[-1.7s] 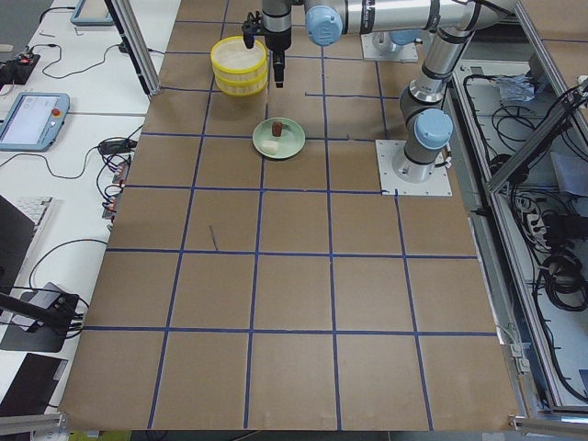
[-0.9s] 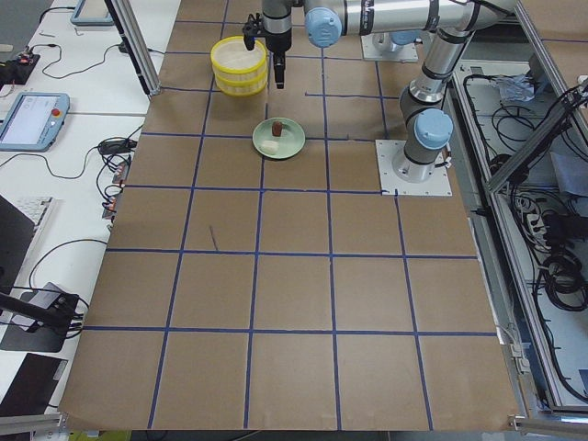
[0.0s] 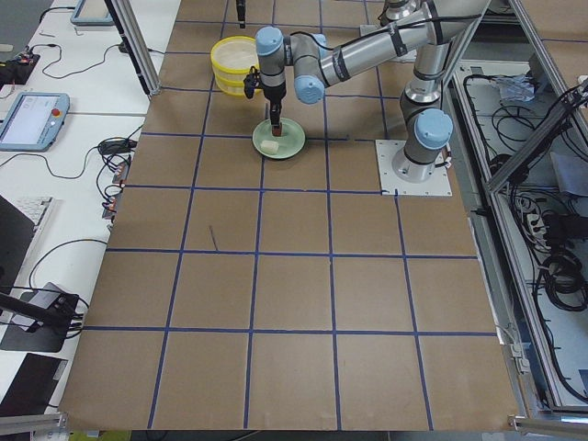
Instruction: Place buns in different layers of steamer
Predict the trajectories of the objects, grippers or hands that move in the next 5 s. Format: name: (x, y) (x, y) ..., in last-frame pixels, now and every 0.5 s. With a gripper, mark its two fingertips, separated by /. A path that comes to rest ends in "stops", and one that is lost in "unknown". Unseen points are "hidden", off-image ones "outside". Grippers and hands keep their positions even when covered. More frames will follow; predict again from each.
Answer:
white bun: (269, 146) (269, 146) (269, 146) (268, 145) (256, 136) (257, 98) (258, 70) stops
yellow steamer layer: (239, 60) (239, 60) (241, 59) (243, 56) (242, 34) (244, 23) (246, 17) (246, 19) (246, 19) (244, 17) (241, 16)
right gripper: (276, 131)/(276, 125) (268, 148)/(268, 141) (266, 152)/(266, 145) (265, 150)/(265, 144) (257, 136)/(257, 130) (258, 98)/(258, 93) (258, 70)/(258, 65) (257, 66)/(257, 62) (255, 69)/(256, 63) (252, 73)/(253, 67) (249, 78)/(250, 72)
left gripper: (242, 28)/(242, 23) (242, 42)/(241, 37) (243, 44)/(242, 39) (243, 40)/(243, 36) (243, 18)/(243, 15) outside outside (245, 4)/(245, 1) (245, 4)/(245, 1) outside outside

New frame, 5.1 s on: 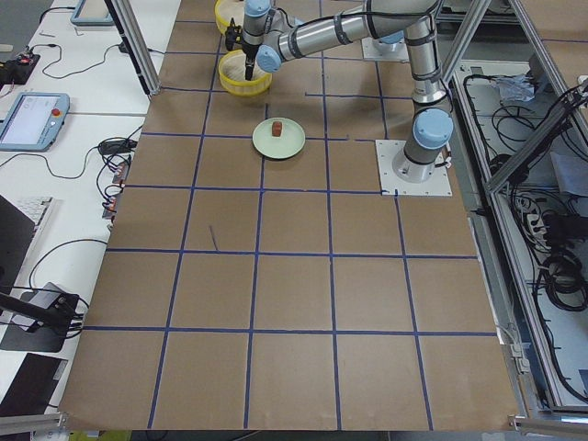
brown bun: (277, 129) (277, 129) (277, 129) (277, 129) (277, 130) (272, 122) (265, 110) (262, 97) (259, 82) (253, 65) (246, 48)
yellow steamer layer: (241, 16) (239, 29) (240, 40) (241, 50) (241, 57) stops
right gripper: (248, 80)/(249, 74) (257, 113)/(258, 106) (262, 124)/(263, 116) (267, 131)/(267, 124) (270, 135)/(270, 129) (266, 124)/(266, 119) (260, 110)/(260, 106) (256, 97)/(256, 93) (254, 83)/(254, 78) (250, 69)/(250, 64) (246, 55)/(246, 50)
left gripper: outside (243, 16)/(243, 12) (245, 24)/(245, 21) (247, 34)/(247, 31) (249, 41)/(249, 37) (247, 38)/(247, 33) (246, 34)/(246, 29) (245, 31)/(245, 26) outside outside outside

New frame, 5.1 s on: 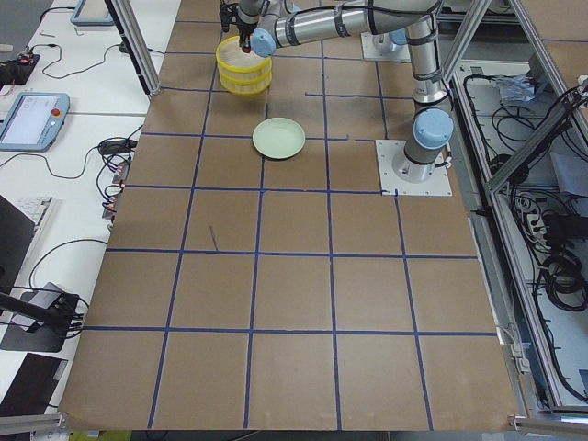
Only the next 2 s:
brown bun: (244, 43) (239, 45) (234, 48) (230, 50) (230, 50)
right gripper: (245, 51)/(244, 46) (242, 61)/(242, 56) (240, 71)/(239, 65) (240, 80)/(240, 74) (265, 83)/(264, 77)

